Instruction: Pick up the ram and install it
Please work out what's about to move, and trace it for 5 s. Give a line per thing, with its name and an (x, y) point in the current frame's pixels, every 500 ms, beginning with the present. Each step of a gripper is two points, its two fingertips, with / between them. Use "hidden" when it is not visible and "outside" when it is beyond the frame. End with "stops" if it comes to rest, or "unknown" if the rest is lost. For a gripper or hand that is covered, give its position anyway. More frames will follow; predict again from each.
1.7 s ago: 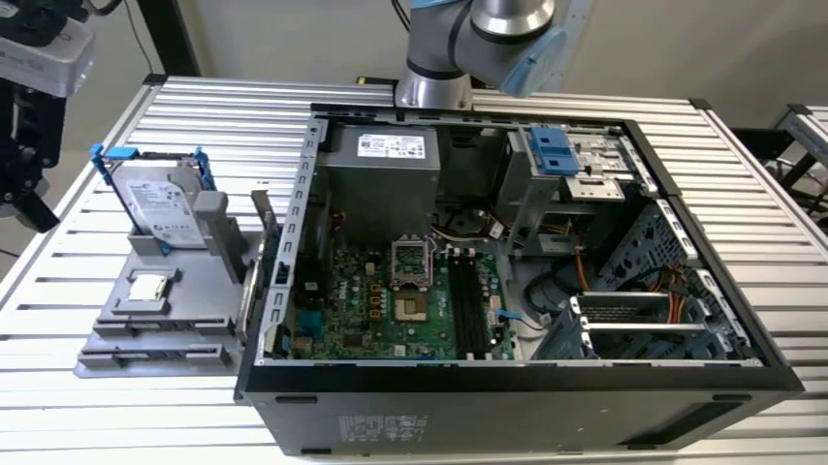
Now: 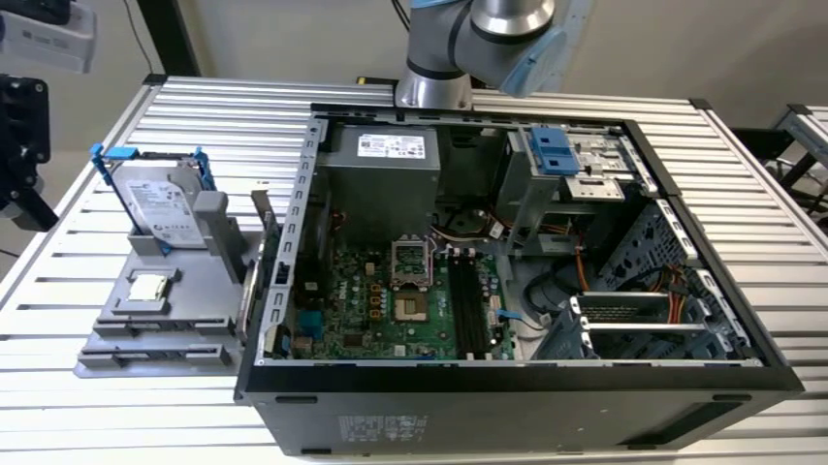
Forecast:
gripper: (41, 220)/(41, 220) (40, 221)/(40, 221) (40, 221)/(40, 221) (40, 222)/(40, 222) (40, 222)/(40, 222) (55, 171)/(0, 257) (55, 171)/(0, 257) (55, 171)/(0, 257) (57, 174)/(3, 260) (62, 180)/(10, 266) (66, 184)/(15, 270)

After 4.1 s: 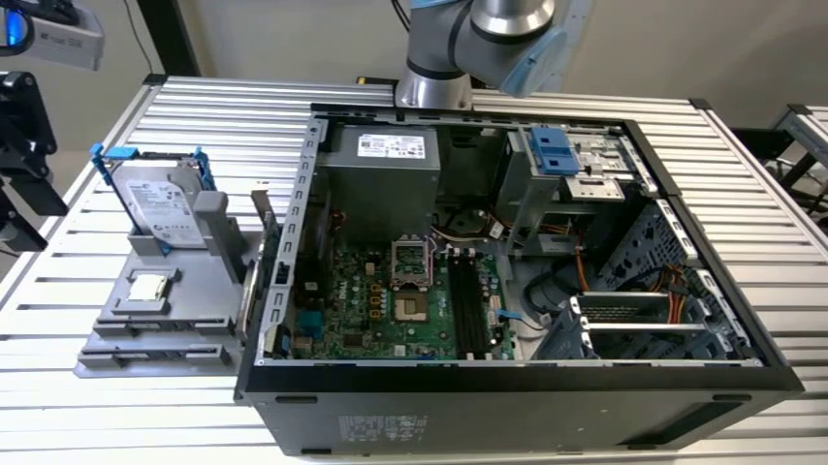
gripper: (58, 175)/(5, 262) (63, 181)/(11, 267) (67, 185)/(16, 271) (71, 191)/(22, 276) (74, 195)/(25, 279) (77, 199)/(30, 283) (79, 201)/(32, 285) (81, 202)/(34, 287) (85, 208)/(40, 292) (89, 215)/(46, 299) (91, 224)/(48, 309)

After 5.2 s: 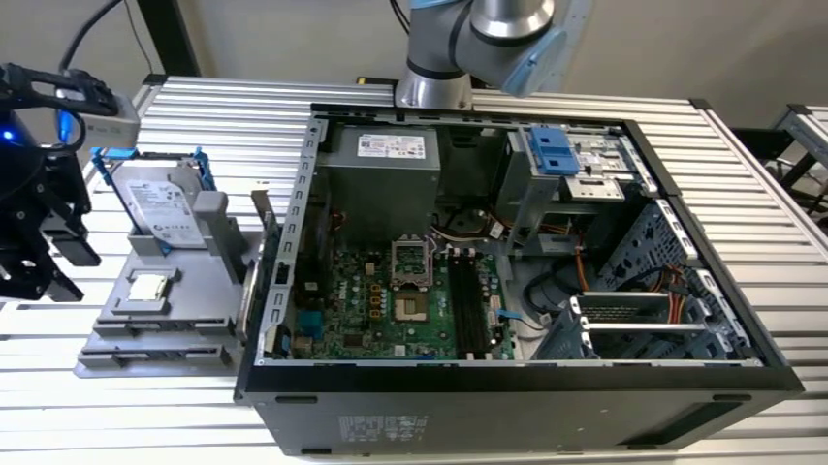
gripper: (91, 229)/(47, 315) (94, 238)/(52, 323) (100, 244)/(59, 329) (105, 249)/(66, 334) (109, 255)/(72, 338) (113, 260)/(77, 343) (118, 265)/(83, 347) (122, 270)/(88, 352) (125, 275)/(93, 356) (129, 279)/(97, 359) (132, 284)/(101, 363)

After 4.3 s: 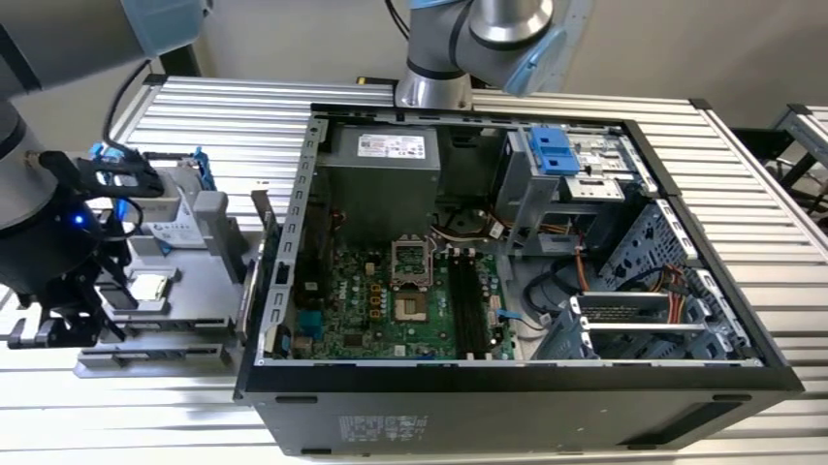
gripper: (128, 277)/(95, 358) (131, 282)/(100, 362) (134, 286)/(104, 366) (136, 290)/(107, 369) (140, 294)/(110, 372) (143, 297)/(112, 375) (143, 302)/(113, 380) (145, 306)/(115, 384) (147, 309)/(118, 386) stops

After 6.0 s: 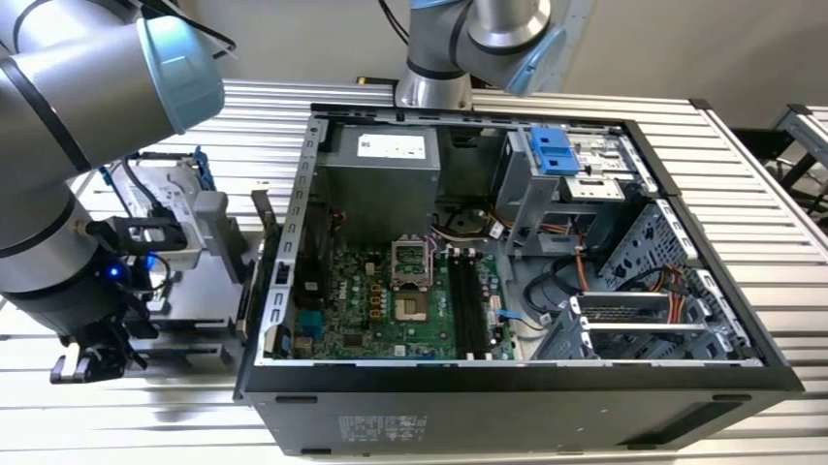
gripper: (148, 310)/(120, 387) (148, 310)/(119, 387) (148, 310)/(119, 387) (148, 311)/(120, 386) (139, 351)/(139, 351) (139, 351)/(139, 351) (139, 351)/(139, 351) (139, 351)/(139, 351) (138, 350)/(138, 350) (136, 347)/(136, 347) (133, 344)/(133, 344)

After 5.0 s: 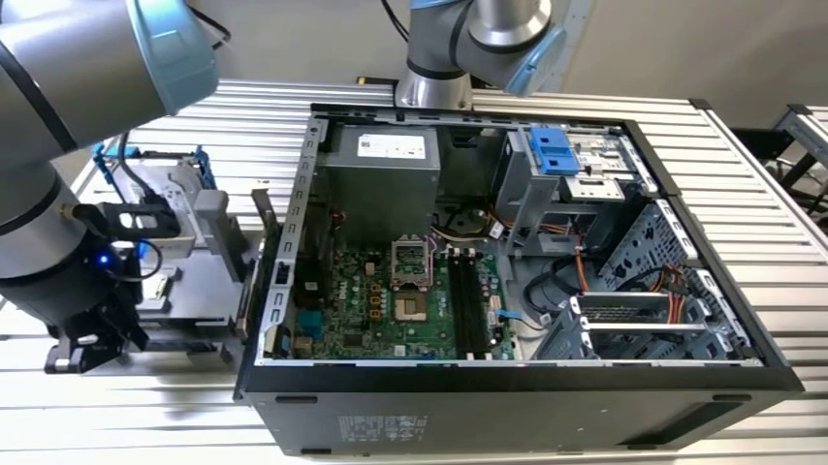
RAM stick: (146, 346) (143, 343) (139, 339) (135, 335) (131, 331) (127, 327) (123, 322) (114, 311) (103, 299) (89, 283) (76, 269)
gripper: (133, 344)/(133, 344) (130, 341)/(130, 341) (127, 338)/(127, 338) (124, 334)/(124, 334) (120, 330)/(120, 330) (116, 326)/(116, 326) (110, 319)/(110, 319) (101, 309)/(101, 309) (89, 296)/(89, 296) (76, 281)/(76, 281) (62, 265)/(62, 265)

